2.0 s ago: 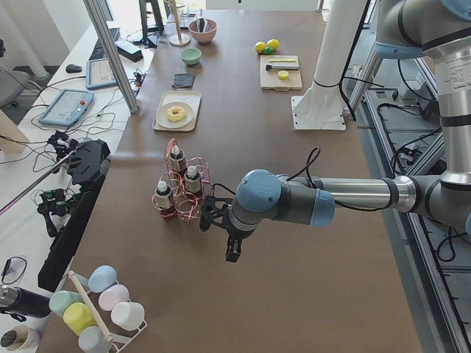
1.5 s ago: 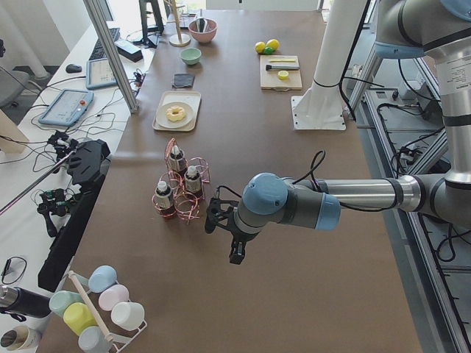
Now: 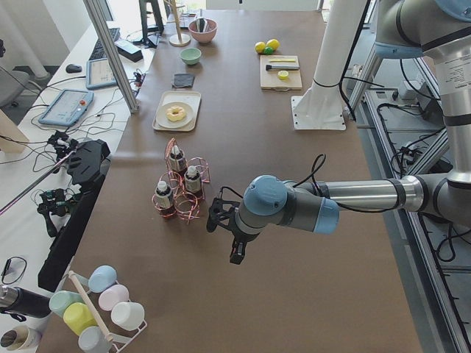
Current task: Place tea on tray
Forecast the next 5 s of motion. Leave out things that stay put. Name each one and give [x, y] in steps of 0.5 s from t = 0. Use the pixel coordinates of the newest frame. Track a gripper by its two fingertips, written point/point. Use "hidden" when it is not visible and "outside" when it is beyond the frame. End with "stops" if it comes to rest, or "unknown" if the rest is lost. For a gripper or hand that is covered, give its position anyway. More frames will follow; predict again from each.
robot's left gripper: [233, 256]/[239, 229] [234, 257]/[240, 229] [234, 257]/[240, 230] [235, 257]/[240, 230] [230, 244]/[234, 218] [212, 211]/[217, 189] [199, 189]/[204, 170] [195, 182]/[201, 165] [192, 180]/[198, 165] [190, 179]/[196, 166] [191, 176]/[194, 169]

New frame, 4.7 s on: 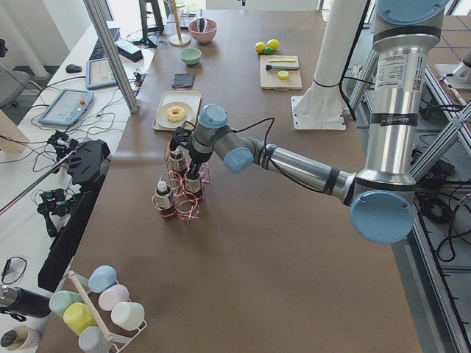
tea bottle with white cap: [194, 184] [194, 182] [192, 170] [202, 141] [219, 110] [227, 104] [236, 97] [238, 98] stops
robot's left gripper: [190, 179]/[196, 166] [192, 174]/[195, 168] [188, 163]/[191, 156] [189, 125]/[191, 118] [220, 92]/[220, 85] [233, 80]/[233, 75] [237, 83]/[237, 79] [237, 86]/[237, 82] [239, 87]/[239, 82] [241, 87]/[241, 75] [230, 98]/[232, 84]
robot's right gripper: [243, 8]/[239, 3] [243, 8]/[239, 3] [243, 8]/[239, 3] [243, 8]/[239, 3] [242, 8]/[238, 4] [242, 9]/[238, 5] [243, 9]/[239, 7] [243, 9]/[238, 7] [242, 9]/[236, 6] [234, 11]/[230, 8] [228, 26]/[224, 23]

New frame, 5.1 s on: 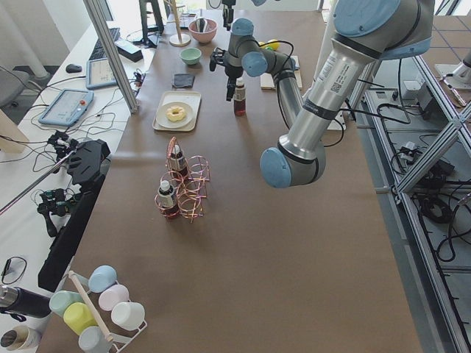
tea bottle with white cap: [239, 100] hidden hidden hidden hidden hidden hidden hidden [194, 78] [175, 79] [176, 82]
robot's left gripper: [228, 101]/[231, 87] [216, 127]/[220, 112] [214, 136]/[218, 120] stops
robot's right gripper: [228, 32]/[224, 29] [237, 57]/[234, 52] [243, 73]/[241, 66] [241, 82]/[239, 73] [240, 85]/[239, 77] [239, 86]/[237, 78] [239, 86]/[238, 80] [228, 78]/[228, 75] [193, 63]/[193, 60] [171, 64]/[171, 61] [171, 69]/[172, 65]

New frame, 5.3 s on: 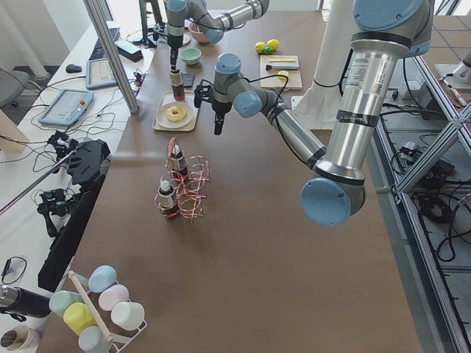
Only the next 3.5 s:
robot's left gripper: [217, 135]/[219, 118] [217, 134]/[219, 118] [213, 143]/[214, 126] [198, 182]/[205, 163] [192, 235]/[204, 211] [209, 253]/[217, 226] [213, 256]/[218, 228] [213, 253]/[219, 226]
robot's right gripper: [173, 71]/[174, 67] [174, 71]/[175, 68] [175, 59]/[176, 50] [190, 35]/[188, 28] [214, 21]/[211, 15] [228, 7]/[226, 1] [234, 1]/outside [233, 0]/outside

